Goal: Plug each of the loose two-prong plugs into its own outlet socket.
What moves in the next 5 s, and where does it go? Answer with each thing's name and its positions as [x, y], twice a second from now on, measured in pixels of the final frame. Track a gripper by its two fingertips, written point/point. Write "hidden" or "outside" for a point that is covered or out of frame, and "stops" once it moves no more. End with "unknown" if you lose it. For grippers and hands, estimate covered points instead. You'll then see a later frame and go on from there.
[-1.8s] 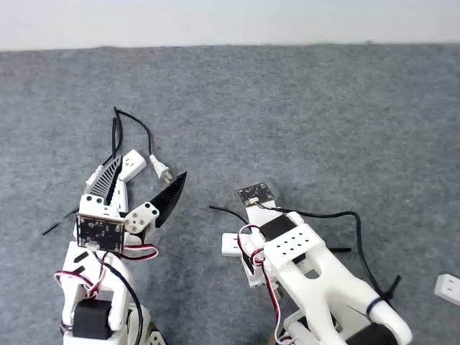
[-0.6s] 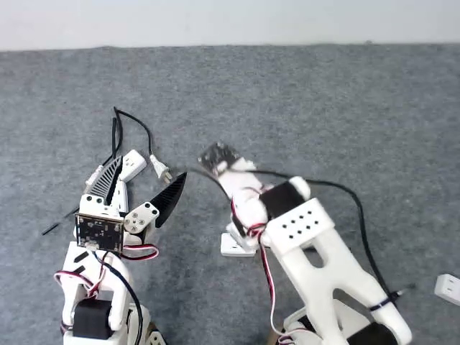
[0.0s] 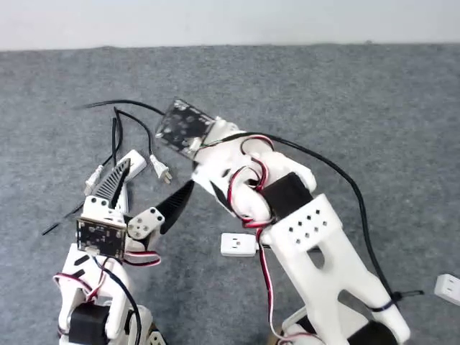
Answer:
white two-prong plug with black cord: [206, 156] [175, 150] [162, 166] [178, 179] [201, 186] [251, 178] [267, 189] [262, 199] [251, 215] [240, 220] [230, 219]
left gripper: [130, 159]/[195, 179] [126, 156]/[191, 179] [123, 150]/[186, 178] [118, 147]/[181, 170] [113, 146]/[177, 163] [108, 148]/[176, 158] [105, 149]/[172, 158] [107, 155]/[172, 165] [113, 158]/[174, 171] [117, 158]/[176, 172] [118, 157]/[178, 171]
right gripper: [203, 166]/[216, 153] [173, 161]/[183, 144] [163, 178]/[171, 159] [177, 188]/[185, 170] [199, 195]/[208, 178] [248, 189]/[260, 177] [263, 199]/[276, 190] [261, 209]/[272, 200] [252, 224]/[258, 213] [240, 229]/[246, 218] [227, 227]/[239, 219]

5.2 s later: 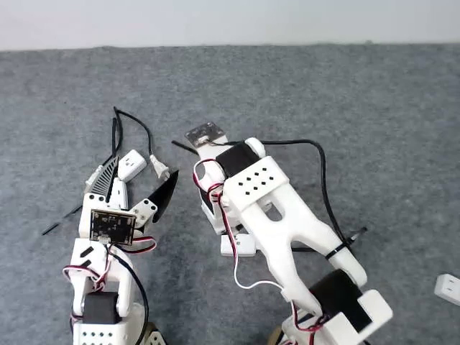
white two-prong plug with black cord: [229, 218] [236, 221] [232, 221] [232, 225] [236, 231] [238, 233] [242, 235] [241, 237] [241, 237] [240, 233] [250, 229]
white outlet socket with black cord: [240, 244] [240, 244] [240, 244] [240, 244] [240, 244] [241, 244] [244, 244] [244, 244] [244, 242] [244, 237] [253, 233]
right gripper: [225, 226]/[238, 219] [231, 227]/[244, 223] [227, 227]/[240, 223] [226, 231]/[240, 227] [230, 237]/[244, 233] [232, 239]/[246, 235] [236, 240]/[250, 237] [235, 242]/[249, 239] [235, 242]/[249, 239] [235, 238]/[248, 235] [244, 234]/[258, 231]

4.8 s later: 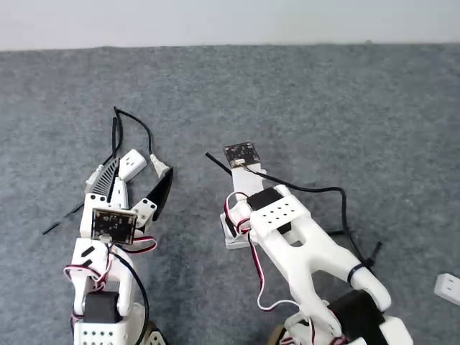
white two-prong plug with black cord: [240, 231] [264, 225] [292, 217] [326, 207] [326, 207] [325, 207] [347, 212] [374, 217] [402, 223] [400, 228] [390, 233]
white outlet socket with black cord: [244, 236] [267, 229] [292, 222] [322, 214] [322, 214] [322, 214] [344, 215] [372, 216] [399, 218] [403, 219] [402, 222]
right gripper: [234, 236]/[248, 234] [259, 230]/[272, 227] [315, 230]/[328, 229] [420, 238]/[433, 243] [368, 258]/[389, 237] [328, 249]/[345, 218] [344, 247]/[360, 219] [370, 247]/[387, 225] [396, 247]/[414, 230] [393, 243]/[415, 230] [384, 238]/[410, 228]

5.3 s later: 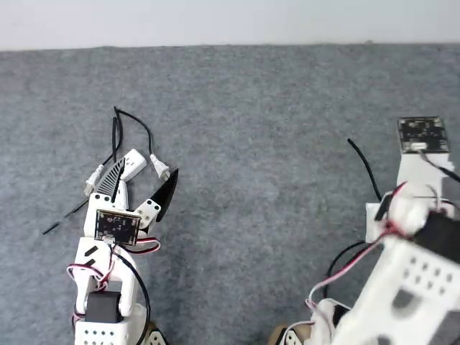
left gripper: [124, 157]/[178, 169] [110, 156]/[165, 164] [95, 154]/[151, 159] [81, 153]/[137, 153] [67, 152]/[121, 143] [77, 162]/[134, 154] [74, 167]/[132, 158] [66, 169]/[124, 160] [70, 162]/[125, 160] [63, 175]/[103, 172] [81, 180]/[116, 179]
right gripper: [378, 235]/[407, 226] [335, 228]/[362, 217] [293, 220]/[318, 208] [259, 214]/[282, 201] [259, 214]/[282, 201] [259, 216]/[282, 203] stops

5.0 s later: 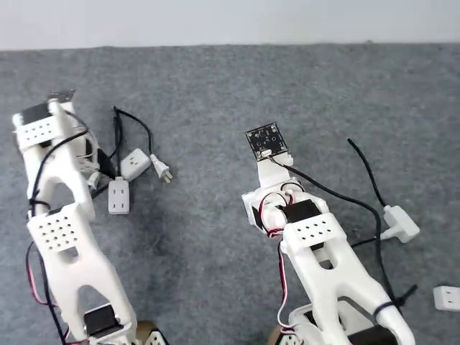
white two-prong plug with black cord: [94, 178] [101, 177] [108, 178] [111, 183] stops
white outlet socket with black cord: [119, 196] [127, 195] [133, 195] [137, 196] [137, 196] [137, 196] [137, 196] [136, 197] [134, 196] [134, 196] [125, 198]
white outlet socket with black cord: [133, 165] [144, 164] [155, 163] [162, 163] stops
white two-prong plug with black cord: [160, 167] [169, 164] [178, 161] [184, 158] stops
left gripper: [81, 180]/[116, 179] [96, 177]/[129, 176] [98, 176]/[131, 175] [94, 179]/[130, 179] [100, 185]/[139, 185] [107, 187]/[147, 188] [107, 196]/[146, 196] [95, 193]/[135, 190] [84, 190]/[121, 187] [89, 191]/[124, 190] [90, 196]/[124, 194]

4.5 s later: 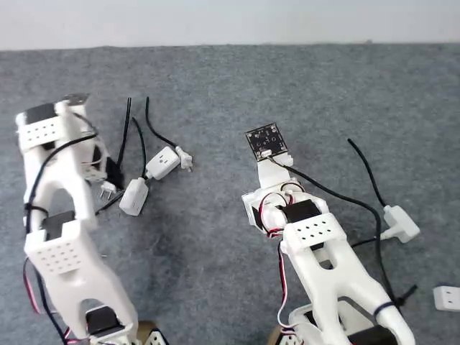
white two-prong plug with black cord: [110, 185] [109, 183] [109, 180] [108, 179] [107, 179] [106, 178] [106, 178] [106, 178] [105, 179] stops
white outlet socket with black cord: [134, 196] [125, 198] [116, 200] [109, 202] [106, 203] stops
left gripper: [89, 191]/[124, 190] [90, 196]/[124, 194] [90, 200]/[125, 199] [86, 199]/[121, 197] [75, 188]/[110, 187] [65, 178]/[98, 176] [74, 175]/[107, 173] [83, 172]/[116, 170] [86, 176]/[117, 174] [86, 184]/[114, 182] [93, 185]/[115, 183]

